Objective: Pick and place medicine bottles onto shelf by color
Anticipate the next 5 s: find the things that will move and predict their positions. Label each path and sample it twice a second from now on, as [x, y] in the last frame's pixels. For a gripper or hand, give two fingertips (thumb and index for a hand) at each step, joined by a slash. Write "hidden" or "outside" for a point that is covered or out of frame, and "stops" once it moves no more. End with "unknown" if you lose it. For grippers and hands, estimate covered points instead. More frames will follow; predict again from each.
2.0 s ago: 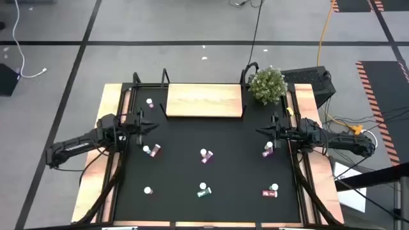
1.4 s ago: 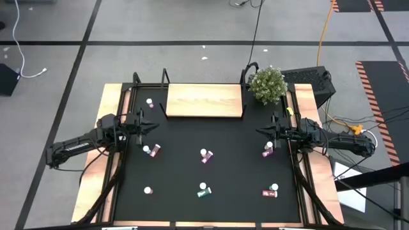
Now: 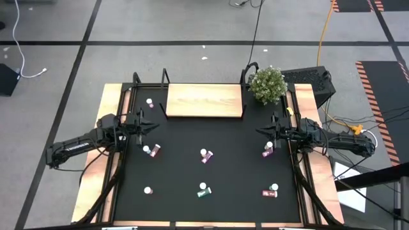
left gripper: [159, 125]/[159, 124] [159, 125]/[159, 124] [156, 123]/[156, 122] [152, 117]/[152, 116] [150, 110]/[151, 107] [149, 103]/[153, 100] [147, 96]/[154, 92] [146, 96]/[155, 92] [146, 100]/[156, 97] [145, 101]/[155, 99] [145, 103]/[154, 100]
right gripper: [256, 130]/[256, 129] [257, 119]/[258, 118] [264, 119]/[265, 117] [261, 111]/[262, 110] [254, 99]/[255, 98] [250, 101]/[251, 99] [247, 103]/[248, 101] [245, 104]/[246, 102] stops

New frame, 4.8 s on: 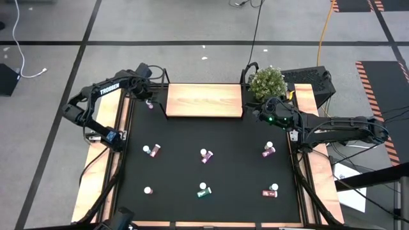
pink bottle with white cap: [150, 103] [150, 103] [150, 103] [149, 104] [149, 104] hidden hidden hidden [181, 83] stops
left gripper: [145, 103]/[155, 100] [145, 103]/[154, 100] [146, 103]/[153, 100] [146, 104]/[152, 100] [148, 98]/[154, 95] [154, 84]/[160, 81] [160, 70]/[165, 67] [168, 68]/[174, 65] [179, 83]/[184, 80] [179, 86]/[185, 82] [176, 88]/[182, 85]

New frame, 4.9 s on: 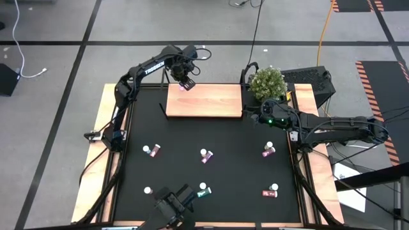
blue bottle with white cap: [147, 150] [147, 150] [147, 150] [147, 150] [147, 150] [147, 150] [147, 150] hidden hidden hidden [160, 135]
left gripper: [179, 86]/[185, 82] [163, 100]/[170, 96] [148, 113]/[154, 109] [136, 127]/[143, 122] [140, 139]/[147, 134] [143, 151]/[151, 145] [144, 152]/[151, 146] [145, 153]/[151, 147] [145, 152]/[150, 147] [149, 148]/[153, 143] [157, 137]/[162, 132]

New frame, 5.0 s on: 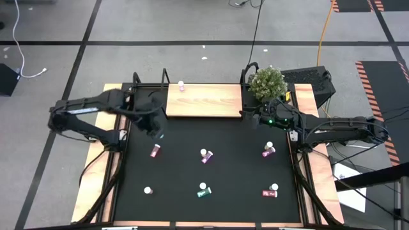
blue bottle with white cap: [160, 135] hidden hidden hidden hidden hidden hidden hidden hidden [192, 86] [192, 86]
left gripper: [157, 137]/[162, 132] [174, 111]/[179, 108] [190, 86]/[196, 84] [188, 85]/[195, 83] [188, 88]/[194, 86] [189, 88]/[195, 86] [188, 88]/[196, 85] [187, 88]/[197, 86] [188, 109]/[198, 108] [193, 142]/[203, 143] [196, 154]/[207, 156]
right gripper: [239, 112]/[240, 111] [239, 112]/[240, 111] [239, 112]/[240, 111] [240, 108]/[241, 106] [240, 107]/[241, 105] [240, 107]/[241, 105] [240, 107]/[241, 105] [240, 108]/[241, 106] [239, 112]/[240, 110] [239, 116]/[240, 114] [239, 123]/[240, 119]
operator's hand: outside outside [155, 218]/[171, 211] [158, 210]/[172, 203] [162, 212]/[175, 204] [162, 212]/[173, 203] [162, 211]/[171, 200] [162, 220]/[171, 206] outside outside outside

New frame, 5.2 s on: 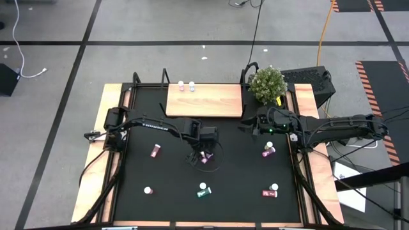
left gripper: [197, 153]/[208, 156] [199, 152]/[208, 155] [200, 151]/[206, 154] [200, 132]/[206, 133] [199, 115]/[205, 115] [198, 98]/[204, 97] [197, 88]/[204, 86] stops
right gripper: [238, 128]/[240, 121] [238, 128]/[240, 121] [238, 128]/[240, 121] [238, 128]/[240, 121] [239, 120]/[242, 114] [240, 113]/[243, 107] [240, 108]/[244, 103] stops

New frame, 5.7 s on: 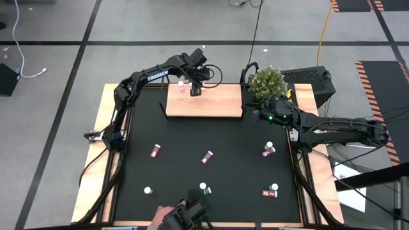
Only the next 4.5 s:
left gripper: [197, 88]/[204, 87] [190, 94]/[199, 92] [183, 100]/[193, 97] [176, 106]/[187, 102] [164, 132]/[174, 128] [154, 147]/[164, 143] [154, 151]/[163, 147] [154, 150]/[162, 145] [153, 150]/[159, 143] [152, 149]/[156, 143]
right gripper: [241, 107]/[245, 103] [239, 109]/[243, 104] [238, 110]/[241, 105] [236, 112]/[240, 107] [230, 123]/[233, 119] [217, 142]/[220, 139] [217, 152]/[220, 149] stops

